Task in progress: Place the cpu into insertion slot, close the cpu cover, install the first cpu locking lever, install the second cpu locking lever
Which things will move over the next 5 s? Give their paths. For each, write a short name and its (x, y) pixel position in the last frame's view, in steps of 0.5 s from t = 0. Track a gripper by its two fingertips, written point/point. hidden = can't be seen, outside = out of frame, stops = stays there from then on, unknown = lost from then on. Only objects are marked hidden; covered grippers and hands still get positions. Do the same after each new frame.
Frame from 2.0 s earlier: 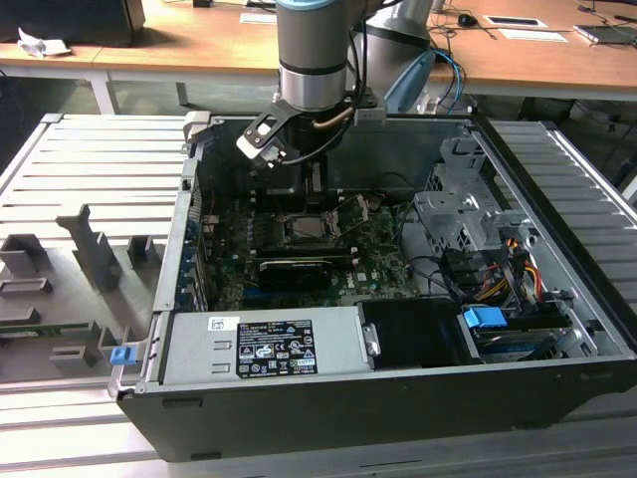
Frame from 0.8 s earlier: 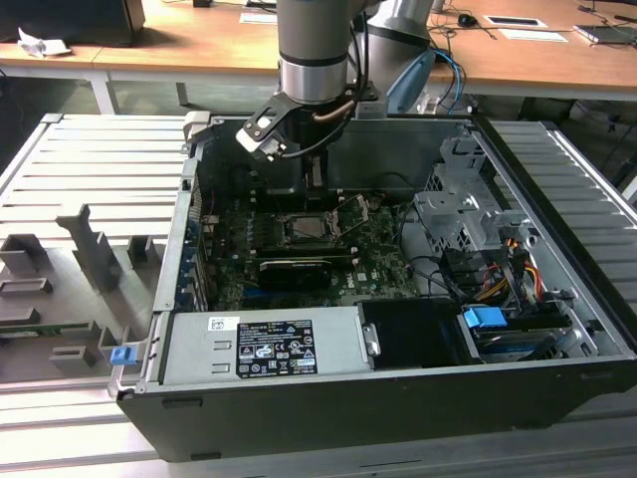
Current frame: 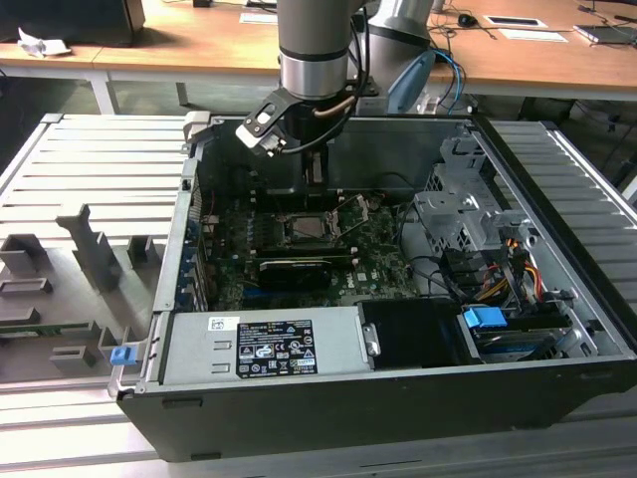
gripper: (314, 208)/(314, 208) (314, 207)/(314, 206) (315, 203)/(314, 203) (315, 202)/(315, 202) (315, 201)/(315, 201) (315, 200)/(315, 200) (315, 200)/(315, 199) (319, 200)/(319, 199) (320, 196)/(320, 196) (326, 196)/(326, 196) (329, 196)/(329, 196)

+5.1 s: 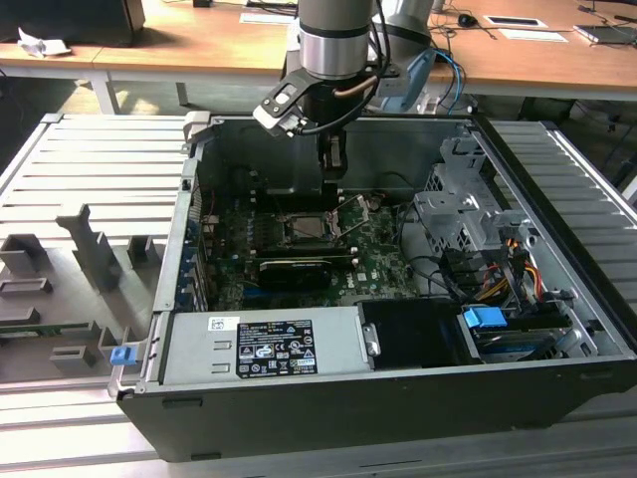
gripper: (329, 196)/(329, 196) (330, 196)/(330, 196) (331, 196)/(331, 196) (332, 196)/(332, 196) (334, 196)/(334, 196) (341, 195)/(341, 195) (346, 195)/(346, 195) (347, 196)/(347, 195) (348, 196)/(348, 195) stops

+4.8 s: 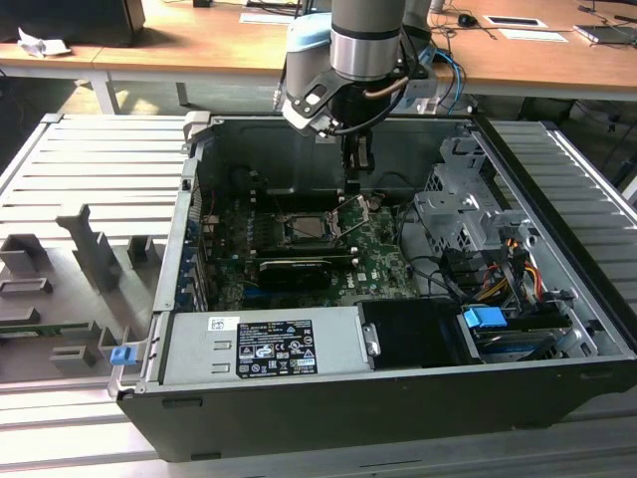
gripper: (352, 196)/(351, 195) (358, 198)/(358, 198) (360, 201)/(360, 201) (366, 202)/(366, 202) (377, 203)/(377, 203) (382, 207)/(382, 207) (380, 210)/(379, 210) (377, 208)/(377, 208) (370, 208)/(370, 208) (366, 208)/(366, 208) (363, 208)/(363, 208)

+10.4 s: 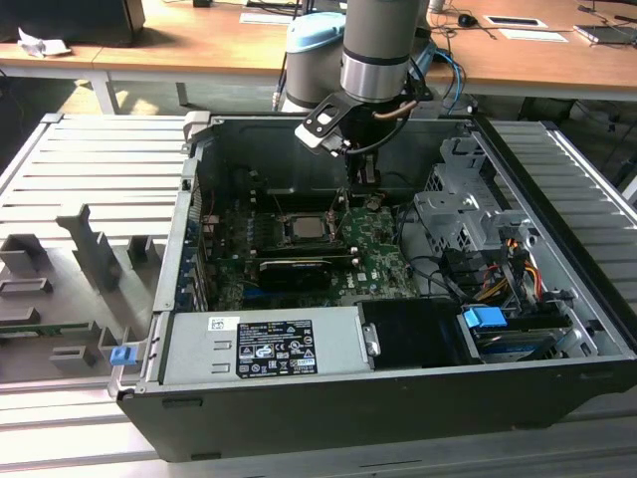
metal cpu socket cover: (339, 209) (339, 209) (338, 209) (338, 209) (337, 209) (336, 209) (336, 208) (333, 210) (327, 214) (321, 218) (315, 222)
gripper: (355, 208)/(355, 208) (354, 208)/(354, 208) (353, 208)/(353, 208) (353, 208)/(352, 208) (351, 208)/(351, 208) (351, 208)/(351, 208) (349, 208)/(349, 208) (348, 209)/(348, 208) (347, 209)/(347, 208) (346, 209)/(346, 208) (342, 209)/(342, 208)

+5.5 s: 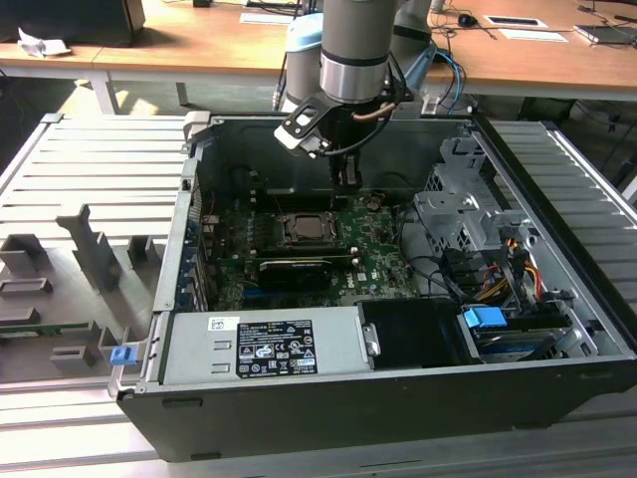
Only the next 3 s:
gripper: (339, 209)/(339, 209) (335, 214)/(335, 214) (324, 216)/(324, 215) (316, 216)/(316, 216) (306, 217)/(306, 216) stops

